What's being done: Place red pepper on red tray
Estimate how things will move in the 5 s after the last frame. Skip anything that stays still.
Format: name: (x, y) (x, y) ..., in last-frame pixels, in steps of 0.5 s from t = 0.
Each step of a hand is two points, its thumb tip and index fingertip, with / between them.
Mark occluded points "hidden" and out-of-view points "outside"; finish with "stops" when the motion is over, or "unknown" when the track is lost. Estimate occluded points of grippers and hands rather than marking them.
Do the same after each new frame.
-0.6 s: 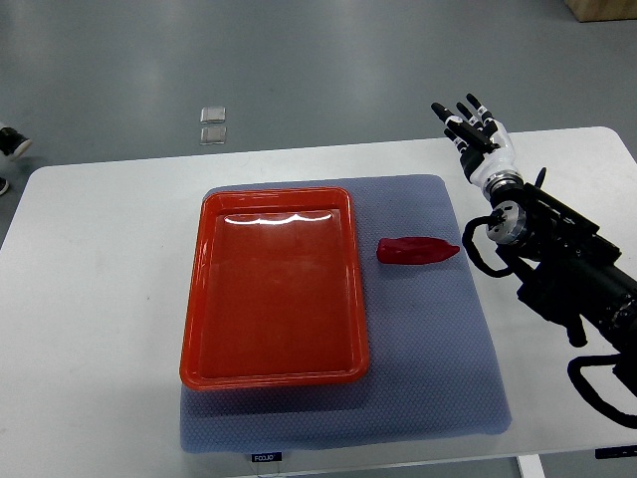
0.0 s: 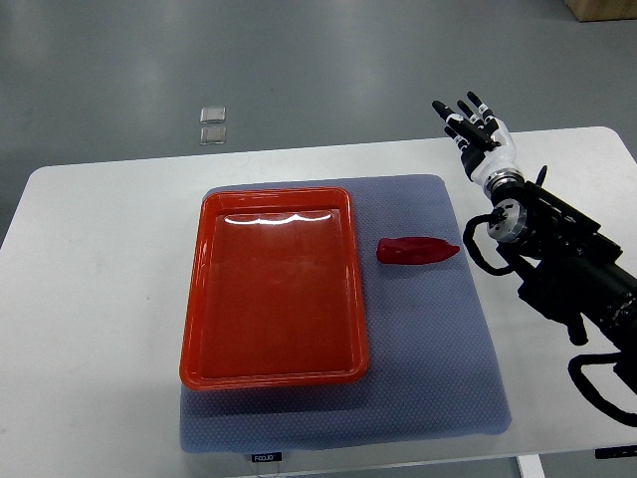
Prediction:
red pepper: (416, 251) (416, 251) (416, 251) (416, 251) (416, 251) (416, 251) (416, 251) (416, 252) (415, 253) (411, 233) (367, 199)
white and black robot hand: (450, 122)/(435, 104) (430, 130)/(421, 95) (411, 139)/(408, 87) (391, 149)/(394, 79) (399, 237)/(362, 178) (411, 265)/(366, 212) (422, 276)/(378, 228) (420, 270)/(384, 235) (418, 265)/(389, 243) (412, 243)/(386, 226) (369, 209)/(344, 192)

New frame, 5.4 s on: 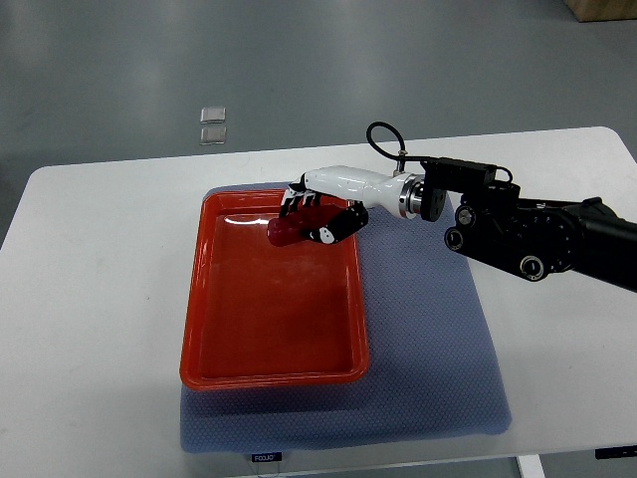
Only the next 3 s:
red pepper: (302, 224) (289, 241) (284, 248) stops
white and black robot hand: (310, 235)/(282, 215) (303, 256)/(268, 220) (299, 240)/(265, 184) (317, 155)/(312, 85) (401, 88)/(431, 47) (441, 125)/(443, 87) (451, 128)/(438, 102)

